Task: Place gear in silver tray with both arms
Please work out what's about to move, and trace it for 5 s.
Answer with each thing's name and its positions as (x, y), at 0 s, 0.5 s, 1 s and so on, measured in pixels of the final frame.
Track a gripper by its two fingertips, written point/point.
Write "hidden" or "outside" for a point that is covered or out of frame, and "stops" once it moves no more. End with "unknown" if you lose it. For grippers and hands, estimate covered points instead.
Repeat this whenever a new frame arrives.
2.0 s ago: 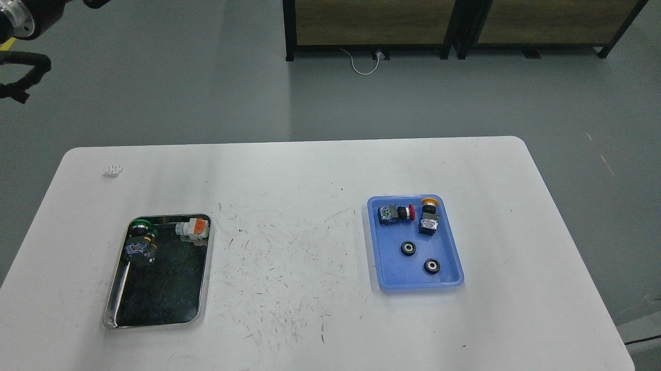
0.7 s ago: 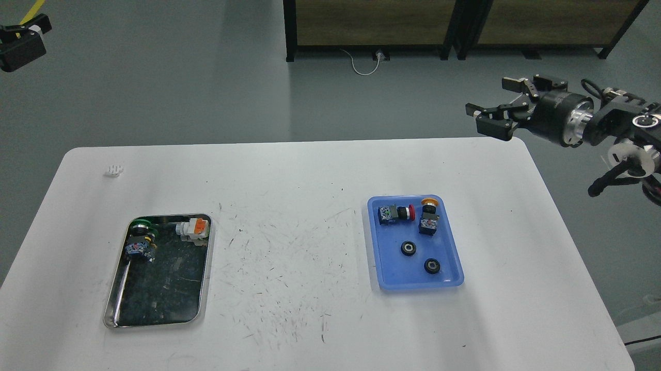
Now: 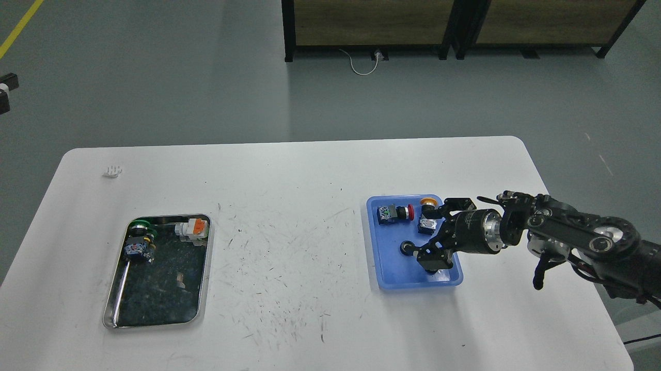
small black gear: (408, 248) (408, 248) (408, 248) (408, 248) (408, 248) (400, 245) (383, 239) (300, 272) (286, 293) stops
robot's left gripper: outside outside outside outside outside outside outside outside outside outside (165, 92)/(162, 134)
robot's right gripper: (407, 206)/(429, 232) (393, 217)/(416, 242) (397, 226)/(419, 249) (400, 223)/(417, 242) (402, 227)/(414, 239) (405, 229)/(412, 236) (380, 219)/(386, 226) (299, 247)/(307, 254) (272, 260)/(297, 277) (297, 199)/(319, 225) (445, 82)/(452, 119)

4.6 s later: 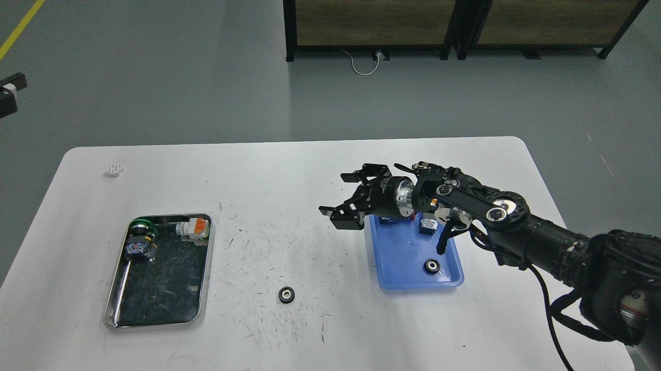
small black gear: (286, 295) (286, 295) (286, 295) (286, 295) (286, 295) (286, 295) (288, 295) (292, 295) (246, 246) (182, 257) (169, 276)
robot's left gripper: outside/(2, 97) (208, 119)/(201, 158) (301, 253)/(284, 279) (316, 275)/(299, 300) (304, 280)/(287, 302) (300, 277)/(289, 296) (298, 285)/(289, 299) (299, 289)/(294, 296) (249, 229)/(245, 238) (192, 250)/(187, 260) (178, 264)/(171, 281)
robot's right gripper: (323, 169)/(342, 198) (471, 74)/(476, 112) (506, 77)/(511, 115) (507, 76)/(511, 115) (508, 76)/(512, 114) (507, 76)/(511, 115) (507, 78)/(511, 116) (507, 78)/(511, 117) (506, 78)/(510, 116) (493, 81)/(497, 119) (480, 90)/(486, 127)

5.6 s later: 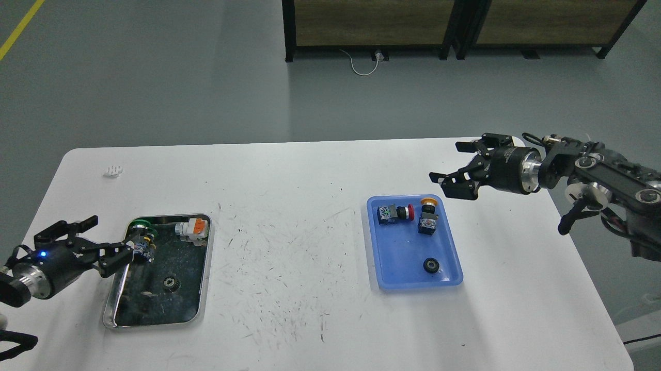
small black gear: (432, 266) (432, 266) (432, 266) (432, 266) (432, 266) (432, 266) (431, 265) (430, 264) (400, 259) (330, 275) (291, 301)
robot's left gripper: (132, 222)/(127, 257) (46, 144)/(48, 185) (25, 137)/(28, 179) (23, 130)/(26, 172) (20, 129)/(23, 171) (19, 127)/(22, 169) (18, 126)/(21, 168) (13, 123)/(17, 165) (11, 119)/(15, 162) stops
robot's right gripper: (447, 123)/(458, 157) (427, 206)/(449, 234) (429, 235)/(453, 260) (419, 233)/(439, 256) (414, 239)/(432, 258) (418, 241)/(430, 254) (426, 242)/(439, 255) (426, 247)/(431, 253) (404, 215)/(409, 222) (318, 267)/(325, 272) (280, 271)/(307, 289)

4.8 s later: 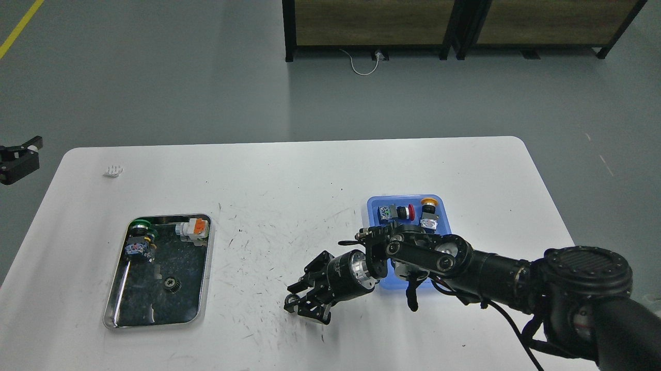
small black gear: (292, 301) (288, 302) (288, 302) (288, 302) (288, 302) (288, 302) (288, 302) (288, 302) (266, 282) (200, 256) (153, 277)
robot's left gripper: (14, 115)/(16, 159) (20, 110)/(23, 154) (93, 97)/(92, 139) (199, 190)/(187, 223) (278, 261)/(261, 286) (300, 280)/(282, 304) (301, 289)/(285, 308) (300, 296)/(294, 305) (296, 287)/(295, 289) (189, 241)/(187, 245) (161, 278)/(158, 282)
robot's right gripper: (281, 277)/(302, 291) (289, 234)/(314, 258) (378, 100)/(388, 136) (510, 40)/(506, 83) (531, 42)/(526, 85) (526, 52)/(523, 94) (525, 57)/(522, 99) (524, 59)/(521, 100) (525, 58)/(521, 100) (521, 59)/(518, 101) (513, 61)/(510, 102)

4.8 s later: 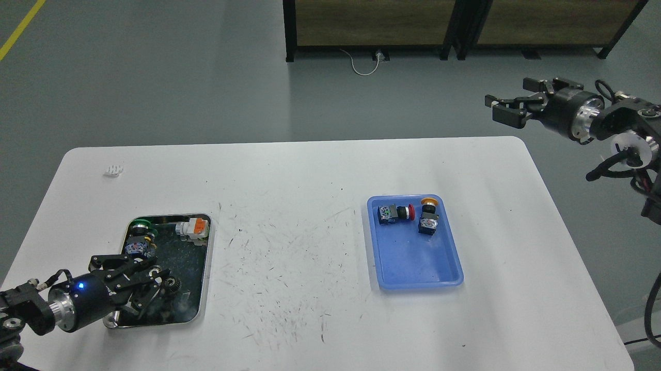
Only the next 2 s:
small black gear: (155, 273) (150, 283) (144, 293) (142, 299) (142, 299)
robot's left gripper: (165, 268)/(163, 271) (154, 285)/(151, 291) (146, 269)/(132, 301) (70, 104)/(74, 145) outside/(95, 26)
robot's right gripper: (518, 60)/(514, 101) (509, 62)/(506, 103) (508, 61)/(505, 102) (536, 12)/(527, 58) outside/(582, 16)

